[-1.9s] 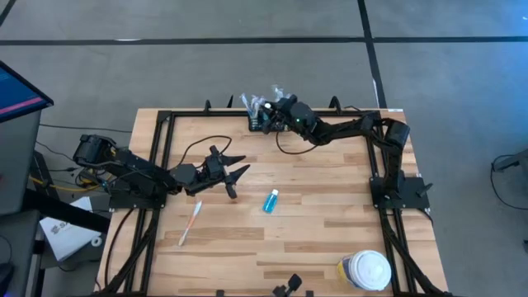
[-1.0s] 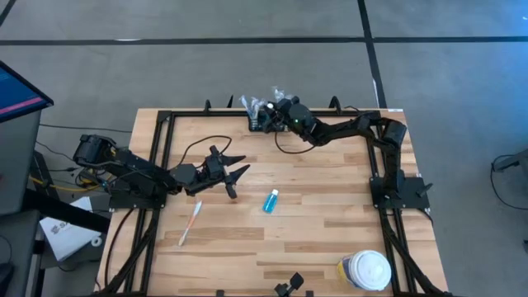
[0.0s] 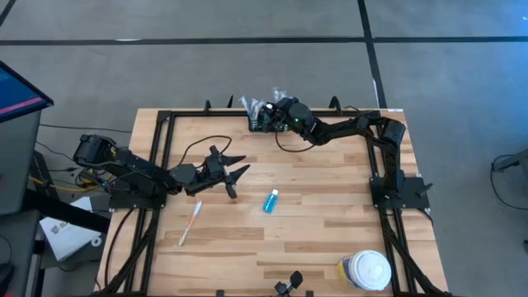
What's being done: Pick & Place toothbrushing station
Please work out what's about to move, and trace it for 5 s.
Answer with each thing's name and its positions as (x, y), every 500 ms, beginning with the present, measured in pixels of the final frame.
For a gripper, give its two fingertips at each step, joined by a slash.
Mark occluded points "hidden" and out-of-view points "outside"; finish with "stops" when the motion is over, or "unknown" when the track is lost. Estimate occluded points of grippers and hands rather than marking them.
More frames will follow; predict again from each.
small blue mouthwash bottle: (267, 113) (263, 115) (263, 115) (262, 116) (263, 120) (263, 121) (264, 124) (264, 126) (265, 128) stops
robot's right gripper: (263, 106)/(266, 104) (258, 106)/(261, 104) (257, 109)/(259, 107) (256, 109)/(259, 106) (257, 115)/(260, 113) (257, 116)/(260, 114) (258, 120)/(261, 118) (258, 121)/(261, 117) (257, 119)/(260, 115) (257, 117)/(260, 114) (261, 116)/(265, 113)

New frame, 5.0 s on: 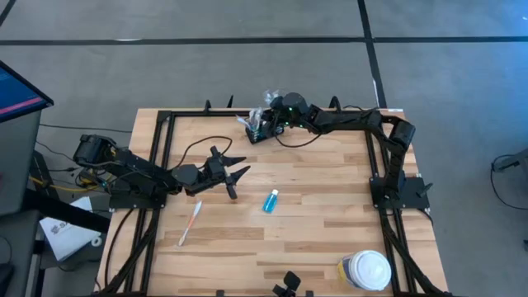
robot's left gripper: (247, 158)/(250, 166) (246, 158)/(250, 166) (250, 168)/(252, 175) (252, 188)/(254, 194) (259, 201)/(262, 206) (261, 206)/(264, 210) (260, 201)/(263, 205) (262, 206)/(265, 209) (267, 203)/(271, 206) (265, 215)/(268, 219) (257, 217)/(259, 222)
robot's right gripper: (261, 116)/(265, 113) (269, 120)/(272, 116) (279, 145)/(281, 140) (280, 179)/(282, 174) (288, 194)/(289, 188) (292, 203)/(293, 197) (292, 203)/(293, 197) (292, 203)/(293, 197) (293, 203)/(294, 197) (281, 203)/(283, 198) (270, 194)/(273, 189)

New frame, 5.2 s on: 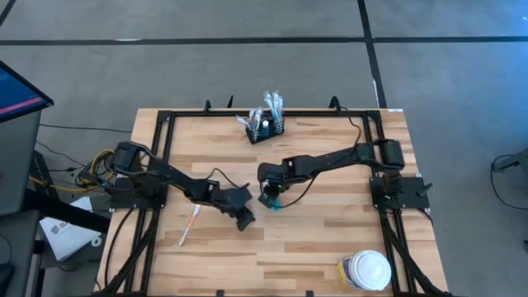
small blue mouthwash bottle: (273, 200) (273, 200) (273, 200) (276, 198) (275, 196) (268, 191) (262, 180) (261, 171) (260, 161) (260, 151) (264, 137)
robot's left gripper: (251, 216)/(254, 220) (241, 206)/(244, 210) (241, 204)/(243, 209) (241, 204)/(244, 209) (241, 204)/(244, 209) (241, 204)/(244, 209) (241, 204)/(244, 209) (240, 204)/(242, 209) (239, 204)/(242, 209) (240, 200)/(243, 205) (240, 199)/(243, 203)
robot's right gripper: (267, 192)/(270, 187) (267, 192)/(270, 188) (267, 192)/(270, 188) (267, 194)/(270, 190) (268, 194)/(270, 191) (258, 188)/(259, 185) (250, 178)/(251, 174) (246, 169)/(247, 166) (248, 161)/(250, 158) (255, 143)/(256, 140) (263, 123)/(265, 120)

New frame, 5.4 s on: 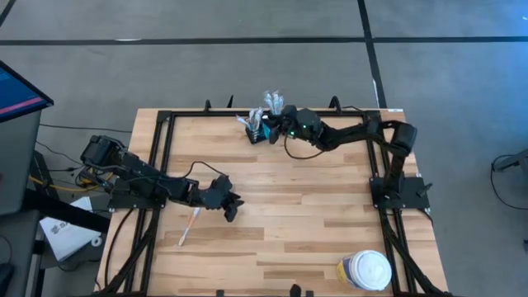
small blue mouthwash bottle: (266, 126) (268, 119) (267, 116) (265, 117) (263, 121) (260, 126) (259, 131) (257, 136) (256, 141) (255, 144) (256, 148)
robot's left gripper: (240, 197)/(243, 202) (240, 190)/(244, 194) (241, 186)/(244, 190) (241, 186)/(244, 190) (241, 185)/(245, 189) (242, 171)/(246, 175) (249, 155)/(253, 160) (252, 147)/(255, 152) (261, 143)/(265, 148) (262, 144)/(263, 147) (260, 148)/(261, 150)
robot's right gripper: (262, 118)/(265, 116) (266, 108)/(269, 106) (264, 105)/(267, 103) (264, 106)/(267, 104) (264, 108)/(267, 106) (259, 117)/(261, 115) (253, 128)/(256, 125) (251, 132)/(253, 128) (251, 133)/(253, 130) (251, 136)/(253, 132) (250, 143)/(252, 138)

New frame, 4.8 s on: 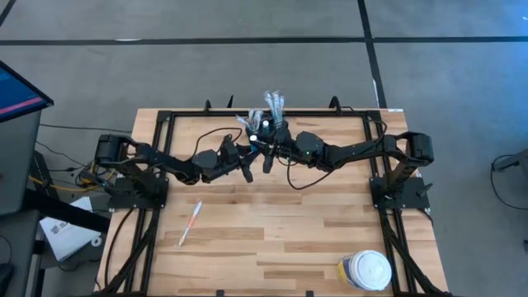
small blue mouthwash bottle: (255, 146) (257, 151) (255, 151) (254, 152) (255, 159) (254, 162) (254, 162) (256, 159) stops
robot's left gripper: (260, 147)/(262, 150) (260, 150)/(262, 153) (259, 151)/(260, 153) (259, 154)/(260, 157) (259, 158)/(260, 161) (258, 162)/(259, 165) (258, 160)/(259, 163) (260, 157)/(261, 160) stops
robot's right gripper: (250, 139)/(253, 135) (251, 150)/(254, 142) (258, 154)/(260, 148) (256, 155)/(258, 148) (257, 155)/(258, 149) (256, 154)/(258, 148) (256, 157)/(258, 151) (255, 160)/(257, 153) stops

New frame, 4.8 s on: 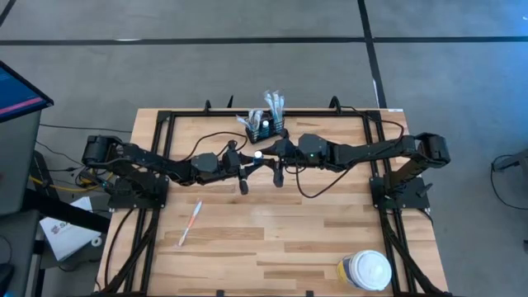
small blue mouthwash bottle: (258, 160) (258, 161) (257, 162) (259, 153) (266, 135) (266, 128) (269, 120) (271, 117) (271, 116) (272, 116) (268, 114)
robot's right gripper: (254, 161)/(255, 156) (254, 162)/(255, 158) (254, 162)/(254, 157) (256, 151)/(257, 147) (263, 132)/(264, 128) (266, 122)/(268, 119) (267, 114)/(269, 111) (269, 110)/(272, 107) stops

